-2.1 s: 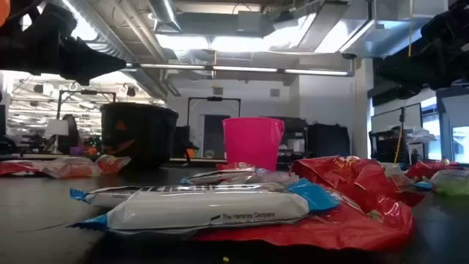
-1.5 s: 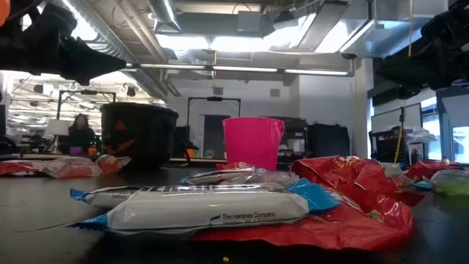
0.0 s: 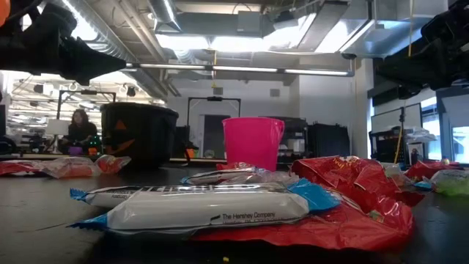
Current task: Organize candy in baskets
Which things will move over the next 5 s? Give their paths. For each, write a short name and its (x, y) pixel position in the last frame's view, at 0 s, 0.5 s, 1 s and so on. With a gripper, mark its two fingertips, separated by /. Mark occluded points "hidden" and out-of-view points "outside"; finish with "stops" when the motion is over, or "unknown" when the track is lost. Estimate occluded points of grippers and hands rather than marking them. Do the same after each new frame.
right gripper: (376, 70)/(377, 73) (376, 70)/(377, 73) (376, 70)/(377, 73) (376, 70)/(377, 73) (376, 70)/(377, 73) (376, 70)/(377, 73) (376, 70)/(377, 73) (374, 65)/(374, 68) (369, 63)/(369, 66) (366, 74)/(365, 78) (365, 86)/(364, 89)

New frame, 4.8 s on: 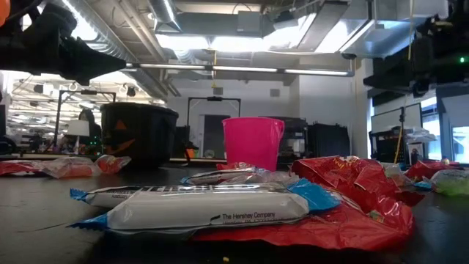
right gripper: (364, 79)/(363, 83) (366, 95)/(365, 99) (372, 121)/(368, 123) (384, 158)/(374, 157) (383, 161)/(373, 159) (383, 165)/(371, 161) (383, 169)/(370, 163) (386, 172)/(376, 168) (389, 175)/(383, 173) (376, 154)/(373, 154) (354, 117)/(353, 119)

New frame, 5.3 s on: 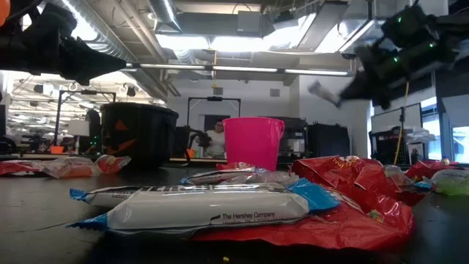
white and blue Hershey's candy bar: (325, 95) (311, 74) (302, 60) (300, 51) (293, 50) (284, 51) (281, 49) (283, 47) (285, 47) (285, 48) (248, 55)
left gripper: (126, 63)/(125, 66) (126, 63)/(125, 66) (126, 63)/(125, 66) (117, 20)/(116, 23) (142, 5)/(141, 10) (176, 1)/(175, 7) (224, 20)/(222, 26) (265, 23)/(260, 31) (283, 31)/(279, 38) (284, 39)/(282, 43) (249, 47)/(246, 50)
right gripper: (340, 95)/(341, 98) (322, 78)/(324, 82) (311, 66)/(314, 71) (310, 57)/(313, 63) (303, 57)/(306, 63) (295, 59)/(297, 66) (293, 56)/(295, 64) (294, 53)/(296, 61) (294, 53)/(297, 62) (294, 56)/(296, 65) (293, 57)/(293, 71)

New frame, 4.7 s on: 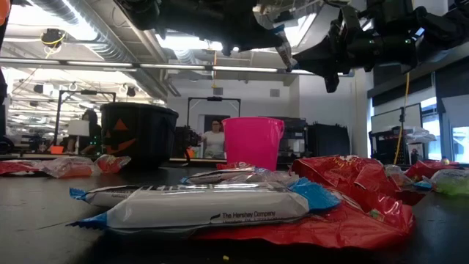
white and blue Hershey's candy bar: (284, 48) (224, 60) (164, 85) hidden hidden hidden hidden hidden hidden hidden hidden
small orange candy in clear wrapper: hidden hidden hidden hidden hidden hidden hidden hidden hidden (309, 109) (279, 80)
left gripper: (283, 40)/(281, 43) (226, 52)/(224, 55) (172, 72)/(169, 73) (168, 64)/(174, 64) (171, 42)/(180, 43) (185, 12)/(187, 19) (193, 8)/(190, 19) (193, 11)/(189, 20) (192, 14)/(188, 23) stops
right gripper: (292, 56)/(293, 67) (293, 58)/(292, 73) (292, 62)/(293, 76) (295, 79)/(299, 91) (308, 102)/(316, 108) (330, 132)/(341, 133) (337, 155)/(348, 157) (337, 164)/(348, 166) (343, 165)/(347, 166) (308, 109)/(311, 111) (278, 81)/(280, 84)

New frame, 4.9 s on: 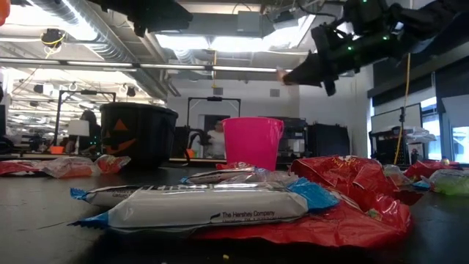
small orange candy in clear wrapper: (284, 77) (260, 90) hidden hidden hidden hidden hidden hidden hidden hidden hidden
red candy packet: (42, 165) (42, 165) (42, 165) (42, 165) (42, 165) (42, 165) (47, 164) (55, 162) (85, 150) (100, 49) hidden
red-orange gummy in clear wrapper: (112, 164) (112, 164) (112, 164) (112, 164) (112, 164) (112, 164) (112, 164) (112, 164) (122, 164) stops
left gripper: (193, 16)/(188, 26) (193, 16)/(188, 26) (186, 21)/(183, 30) (155, 51)/(155, 56) (107, 98)/(112, 98) (70, 138)/(79, 138) (52, 159)/(62, 160) (51, 165)/(57, 165) (73, 145)/(77, 144) (88, 45)/(92, 45) outside
right gripper: (282, 78)/(284, 81) (259, 92)/(262, 95) (259, 87)/(264, 93) (266, 81)/(271, 87) (278, 73)/(282, 79) (286, 67)/(288, 73) stops

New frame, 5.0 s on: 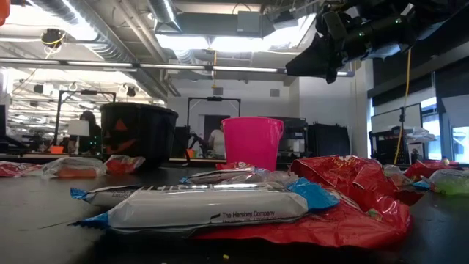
flat red candy packet: (13, 169) (13, 169) (13, 169) (13, 169) (13, 169) (13, 170) (13, 170) (41, 86) hidden hidden hidden
left gripper: outside outside outside (35, 34)/(40, 32) (30, 71)/(37, 69) (7, 153)/(16, 148) (10, 172)/(17, 169) (51, 88)/(56, 86) outside outside outside

